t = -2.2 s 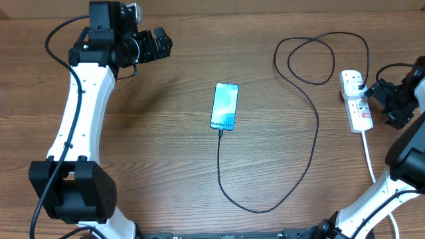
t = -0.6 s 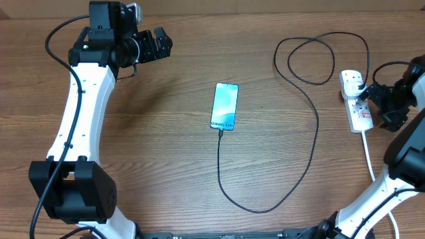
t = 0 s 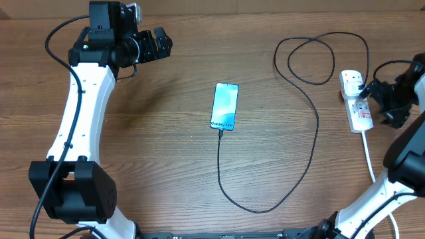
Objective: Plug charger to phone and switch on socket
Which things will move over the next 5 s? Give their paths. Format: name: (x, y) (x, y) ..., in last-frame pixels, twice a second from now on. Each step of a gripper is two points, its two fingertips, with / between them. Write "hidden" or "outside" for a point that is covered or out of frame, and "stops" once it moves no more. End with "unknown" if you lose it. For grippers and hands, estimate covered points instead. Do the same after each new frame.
robot's left gripper: (142, 51)/(171, 43) (142, 51)/(171, 43) (142, 51)/(171, 43) (137, 49)/(167, 40) (132, 42)/(164, 40) (140, 100)/(169, 101) (133, 140)/(162, 136) (127, 149)/(156, 145) (117, 140)/(151, 140) stops
robot's right gripper: (358, 100)/(382, 120) (353, 93)/(377, 112) stops

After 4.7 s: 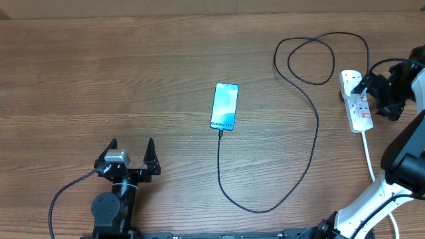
robot's right gripper: (353, 93)/(377, 112) (353, 93)/(377, 112) (362, 84)/(387, 103) (383, 61)/(414, 81) (301, 55)/(338, 58) (299, 68)/(338, 63) (279, 102)/(311, 92) (274, 122)/(303, 113) (276, 135)/(306, 126) (278, 147)/(307, 140) (286, 141)/(319, 132)

